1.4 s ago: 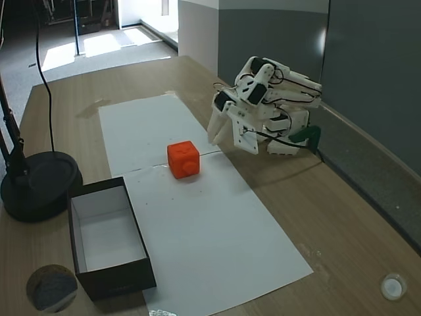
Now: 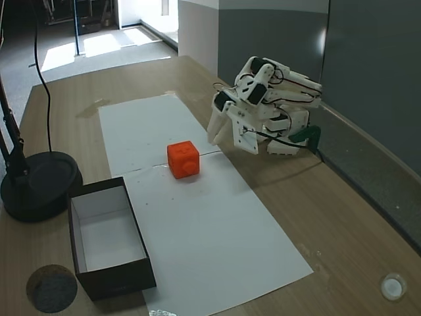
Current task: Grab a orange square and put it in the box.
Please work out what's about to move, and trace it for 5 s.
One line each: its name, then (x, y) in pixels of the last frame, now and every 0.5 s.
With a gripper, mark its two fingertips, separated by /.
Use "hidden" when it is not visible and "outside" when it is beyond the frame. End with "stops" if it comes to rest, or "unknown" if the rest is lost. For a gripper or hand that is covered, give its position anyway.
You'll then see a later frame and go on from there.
orange cube: (184, 159) (184, 159) (184, 159) (184, 159) (184, 160) (158, 143) (124, 134) (119, 177) (122, 233) (123, 255) (123, 255)
white robot gripper: (210, 142)/(214, 145) (180, 92)/(194, 114) (170, 105)/(202, 127) (160, 132)/(204, 145) (165, 159)/(200, 162) (143, 146)/(172, 145) (111, 131)/(142, 138) (101, 156)/(133, 162) (96, 189)/(129, 193) outside outside

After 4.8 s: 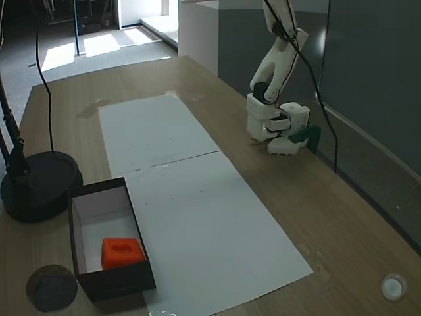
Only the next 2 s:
white robot gripper: outside outside (214, 38)/(215, 41) (190, 76)/(191, 81) (201, 128)/(205, 131)

